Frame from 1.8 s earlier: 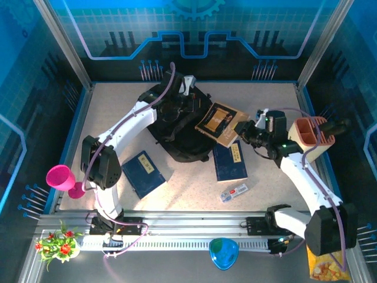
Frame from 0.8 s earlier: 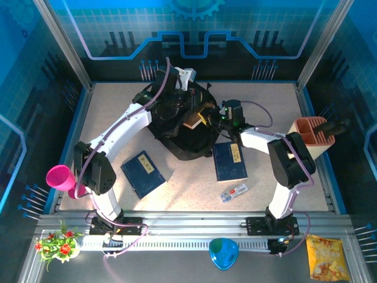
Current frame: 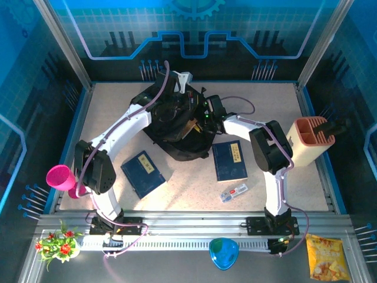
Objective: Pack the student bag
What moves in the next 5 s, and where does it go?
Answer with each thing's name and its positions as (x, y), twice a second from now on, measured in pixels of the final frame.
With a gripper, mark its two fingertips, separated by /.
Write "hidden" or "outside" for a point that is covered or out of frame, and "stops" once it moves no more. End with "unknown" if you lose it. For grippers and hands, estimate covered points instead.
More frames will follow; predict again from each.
black backpack: (176, 117) (176, 119) (176, 119) (172, 114) (168, 109) stops
blue notebook with yellow label: (230, 161) (230, 161) (230, 161) (229, 160) (229, 158) (231, 157) (231, 157) (231, 157) (232, 157) (235, 156) (236, 155)
left gripper: (197, 100)/(196, 103) (199, 104)/(198, 107) (191, 118)/(190, 121) (181, 111)/(180, 115) (188, 110)/(185, 116) (216, 130)/(208, 137) (225, 146)/(217, 153) (227, 147)/(218, 155) (227, 148)/(219, 156) (226, 147)/(223, 154) (225, 147)/(224, 153)
right gripper: (193, 117)/(194, 126) (207, 118)/(216, 130) (230, 131)/(237, 139) (224, 138)/(232, 147) (226, 140)/(234, 148) (233, 140)/(240, 147) (235, 148)/(241, 154) (236, 151)/(243, 158) (238, 152)/(244, 158) (243, 152)/(247, 158) (244, 152)/(248, 157)

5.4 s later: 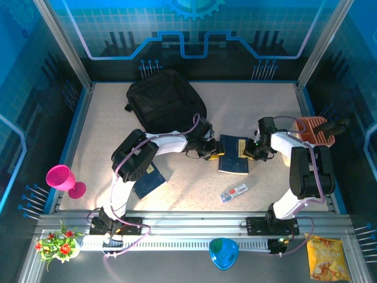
blue notebook with yellow label: (234, 154) (235, 154) (235, 148) (227, 129) (215, 117) (203, 105) (198, 97) (219, 103) (239, 109) (247, 115) (244, 118)
left gripper: (225, 150)/(223, 156) (227, 150)/(225, 155) (228, 146)/(227, 150) (219, 128)/(219, 133) (209, 119)/(207, 123) (198, 109)/(196, 114) (191, 103)/(188, 109) (198, 114)/(194, 119) (204, 123)/(199, 129) (206, 126)/(201, 130) (204, 122)/(202, 125)
right gripper: (243, 152)/(247, 157) (243, 152)/(247, 157) (242, 149)/(247, 155) (236, 135)/(243, 142) (223, 124)/(228, 132) (211, 113)/(214, 122) (205, 105)/(206, 114) (224, 111)/(226, 117) (242, 117)/(243, 121) (249, 123)/(251, 126) (247, 124)/(248, 128)

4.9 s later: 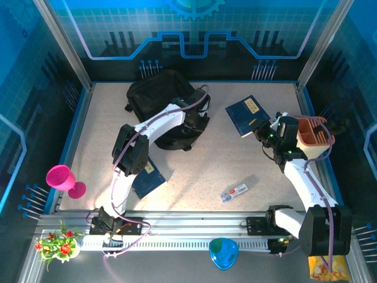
black backpack: (168, 108) (173, 115) (176, 118) stops
blue notebook with yellow label: (248, 116) (230, 123) (213, 124) (197, 120) (189, 119) (187, 120) (185, 120) hidden hidden hidden hidden
left gripper: (205, 126)/(203, 129) (199, 107)/(197, 110) (197, 99)/(196, 102) (199, 99)/(197, 102) (199, 98)/(197, 101) (198, 98)/(197, 101) (198, 99)/(197, 102) (190, 120)/(185, 127) (156, 140)/(150, 149) (146, 158)/(139, 168) (140, 167)/(133, 179)
right gripper: (250, 123)/(252, 127) (234, 129)/(236, 133) (219, 128)/(221, 132) (205, 123)/(207, 127) (198, 122)/(202, 127) (196, 122)/(203, 130) (201, 123)/(210, 134) (214, 126)/(221, 135) (182, 129)/(190, 138) (159, 147)/(166, 154) (146, 157)/(153, 163)

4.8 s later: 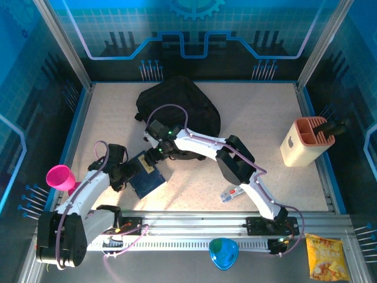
blue notebook with yellow label: (143, 175) (146, 173) (148, 171) (149, 170) (151, 169) (152, 167) (154, 164) (154, 147) (153, 121) (175, 100) (184, 97)
left gripper: (139, 168)/(133, 179) (143, 166)/(135, 178) (146, 165)/(137, 178) (147, 165)/(138, 177) (147, 165)/(139, 177) (147, 164)/(141, 174) (147, 162)/(144, 168) (145, 146)/(144, 151) (142, 123)/(141, 127) (168, 99)/(166, 104) (176, 97)/(174, 102)
right gripper: (145, 157)/(152, 163) (147, 157)/(153, 163) (149, 157)/(155, 162) (150, 156)/(156, 161) (151, 155)/(156, 160) (152, 153)/(157, 159) (154, 152)/(159, 157) (166, 141)/(174, 147) (186, 123)/(196, 131) (196, 108)/(201, 122) (196, 103)/(198, 117)

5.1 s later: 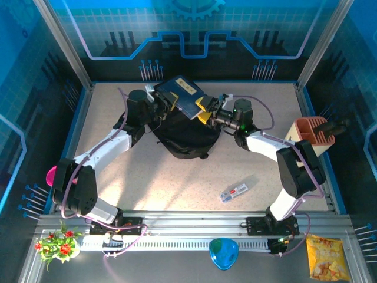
blue notebook with yellow label: (185, 97) (189, 104) (208, 110) (237, 116) (254, 120) (254, 120) (247, 123) (221, 129) (200, 124) (189, 119) (189, 122)
left gripper: (177, 97)/(175, 101) (179, 99)/(174, 110) (192, 109)/(185, 119) (212, 123)/(205, 129) (222, 130)/(217, 134) (218, 127)/(215, 130) (210, 114)/(209, 117) (205, 106)/(204, 109) stops
right gripper: (196, 102)/(198, 116) (199, 107)/(201, 115) (215, 114)/(218, 118) (242, 121)/(244, 125) (257, 125)/(259, 129) (257, 125)/(259, 129) (251, 128)/(253, 131) (229, 131)/(231, 134) (209, 125)/(211, 129) (199, 121)/(201, 125) (200, 121)/(202, 129)

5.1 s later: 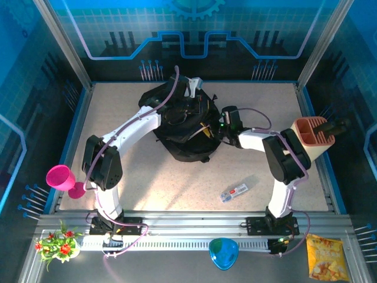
left gripper: (205, 104)/(204, 107) (211, 106)/(209, 110) (178, 119)/(176, 125) (158, 126)/(157, 131) (161, 125)/(160, 129) (161, 124)/(160, 127) (168, 129)/(166, 131) stops
right gripper: (200, 121)/(203, 130) (216, 126)/(224, 139) (218, 129)/(224, 138) (218, 130)/(223, 136) (212, 137)/(216, 141) (210, 130)/(214, 134) (219, 112)/(223, 116) (199, 131)/(204, 137) (177, 139)/(183, 144) (171, 137)/(177, 142) (174, 137)/(178, 141)

